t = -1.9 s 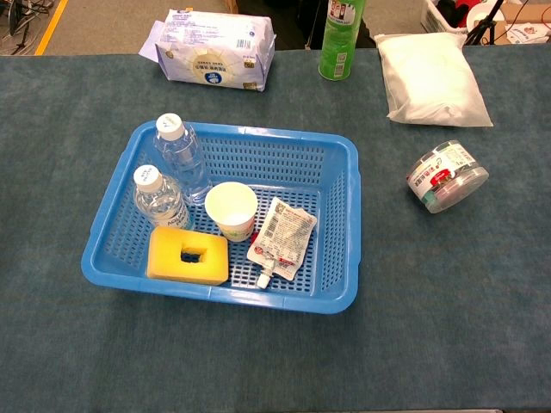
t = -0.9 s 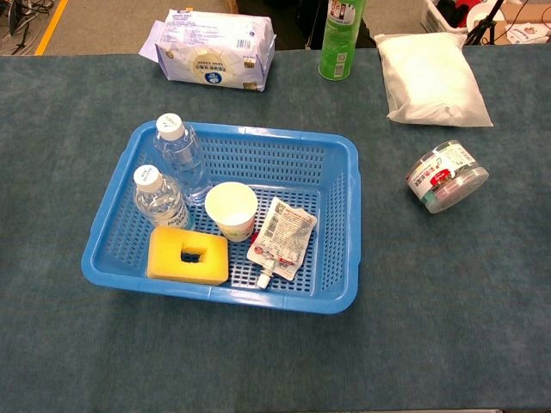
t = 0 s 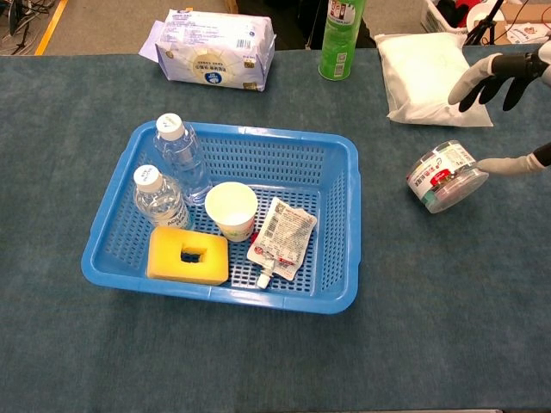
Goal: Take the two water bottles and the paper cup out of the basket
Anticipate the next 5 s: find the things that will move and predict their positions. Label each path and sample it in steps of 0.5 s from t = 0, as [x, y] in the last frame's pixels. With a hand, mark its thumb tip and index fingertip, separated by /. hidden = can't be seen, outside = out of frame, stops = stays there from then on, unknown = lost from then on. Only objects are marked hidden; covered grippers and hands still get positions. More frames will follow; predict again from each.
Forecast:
left robot hand: outside outside outside [78, 209]/[105, 153] [112, 206]/[138, 157] [130, 210]/[156, 160] [134, 214]/[160, 157] [138, 217]/[162, 155] [157, 221]/[180, 163] [179, 215]/[188, 172] [177, 213]/[185, 175]
right robot hand: [478, 165]/[451, 102] [504, 160]/[480, 96] outside outside outside outside outside outside outside outside outside

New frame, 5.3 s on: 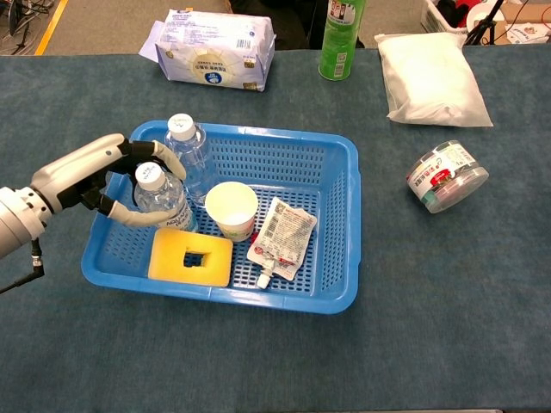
Aquafina labeled water bottle: [165, 202] [126, 158] [60, 120] [41, 131] [52, 147] [59, 155] stops
left robot hand: [176, 212]/[183, 176] [123, 163]/[140, 123] [48, 116]/[62, 75] [33, 127]/[42, 92] [47, 143]/[54, 113] [44, 138]/[53, 97] [30, 123]/[45, 73] [74, 164]/[101, 109] [117, 165]/[141, 106] [154, 159]/[177, 102] [172, 161]/[194, 110]

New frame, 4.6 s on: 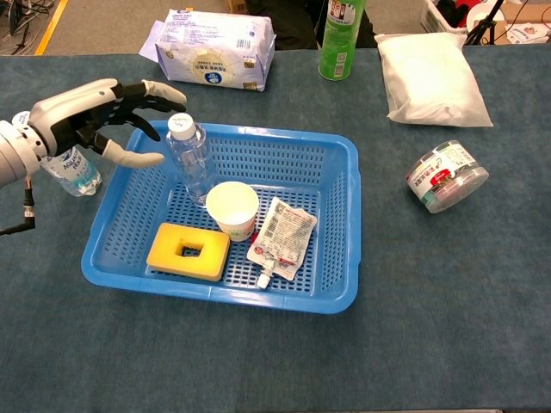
clear unlabeled water bottle: [192, 160] [192, 160] [192, 160] [190, 160] [177, 154] [116, 121] [45, 113] [12, 153] [5, 189] [6, 206] [18, 213]
left robot hand: [162, 158]/[184, 102] [174, 162]/[196, 112] [185, 164]/[205, 122] [185, 159]/[200, 128] [167, 150]/[183, 117] [97, 115]/[115, 74] outside outside outside outside outside

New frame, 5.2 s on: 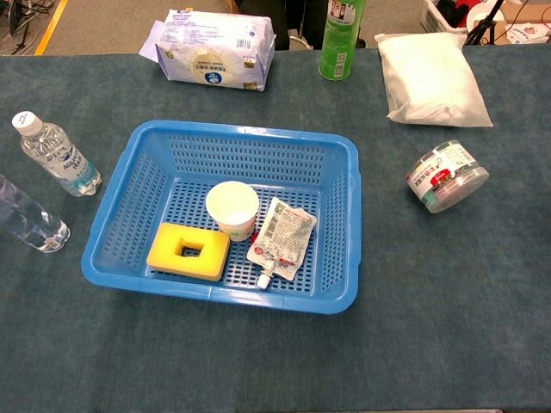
white paper cup: [232, 211] [232, 211] [232, 211] [232, 211] [232, 211] [232, 211] [232, 211] [231, 209] [238, 199] [271, 155] [371, 135]
right robot hand: outside [542, 138]/[528, 69] [477, 152]/[450, 89] [406, 179]/[362, 113] [331, 195]/[275, 130] [279, 213]/[222, 157] [261, 224]/[204, 173] [240, 226]/[198, 191] [239, 216]/[210, 192] [269, 169]/[236, 142] [368, 151]/[331, 120]

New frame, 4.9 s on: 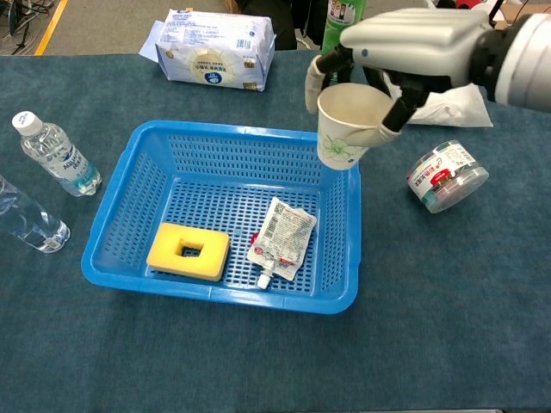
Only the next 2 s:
white paper cup: [351, 125] [451, 175] [455, 210] [442, 234] [445, 235]
right robot hand: [348, 140]/[311, 110] [448, 194]/[413, 160] [455, 232]/[421, 193] [448, 235]/[398, 160] [530, 148]/[504, 64]

